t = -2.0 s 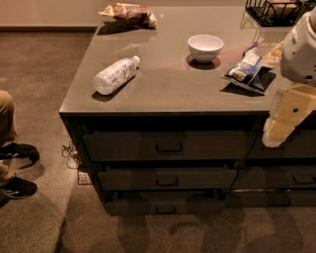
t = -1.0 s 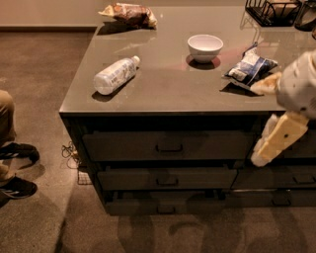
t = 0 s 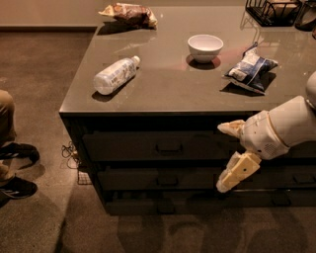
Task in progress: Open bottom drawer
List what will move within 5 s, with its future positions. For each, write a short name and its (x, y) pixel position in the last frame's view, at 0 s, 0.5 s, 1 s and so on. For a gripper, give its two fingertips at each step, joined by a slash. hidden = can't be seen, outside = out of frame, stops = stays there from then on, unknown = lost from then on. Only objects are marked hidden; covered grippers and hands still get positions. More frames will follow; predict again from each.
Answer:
robot gripper with yellow fingers: (218, 127)/(221, 189) (211, 143)/(217, 203) (208, 154)/(216, 212) (207, 162)/(215, 219) (205, 173)/(213, 227) (203, 183)/(210, 235) (200, 189)/(208, 240) (198, 192)/(206, 240) (196, 196)/(204, 240) (195, 198)/(202, 240) (195, 197)/(201, 238)

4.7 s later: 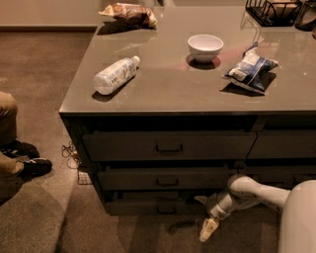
dark gray drawer with black handle: (165, 202) (165, 202) (165, 202) (165, 202) (165, 202) (165, 202) (165, 204) (165, 208) (165, 212) stops
robot gripper with yellow fingers: (195, 198)/(202, 240) (195, 196)/(201, 237) (195, 194)/(199, 234) (195, 193)/(198, 231) (196, 194)/(196, 229) (196, 194)/(195, 227) (195, 198)/(194, 221) (194, 207)/(194, 222) (193, 215)/(194, 229) stops

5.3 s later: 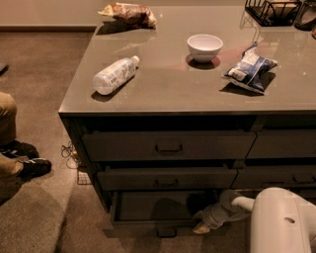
dark gray drawer with black handle: (165, 213) (165, 213) (165, 214) (166, 215) (166, 216) (166, 218) (166, 223) (166, 223) (166, 223) (166, 225) (166, 226)
robot gripper with yellow fingers: (193, 217)/(194, 231) (192, 217)/(193, 233) (191, 215)/(192, 240) (191, 218)/(192, 241) (192, 220)/(192, 242) (193, 225)/(193, 245) (195, 236)/(195, 251) (195, 236)/(196, 251) (195, 236)/(196, 251) (196, 238)/(197, 251) (201, 227)/(204, 251)

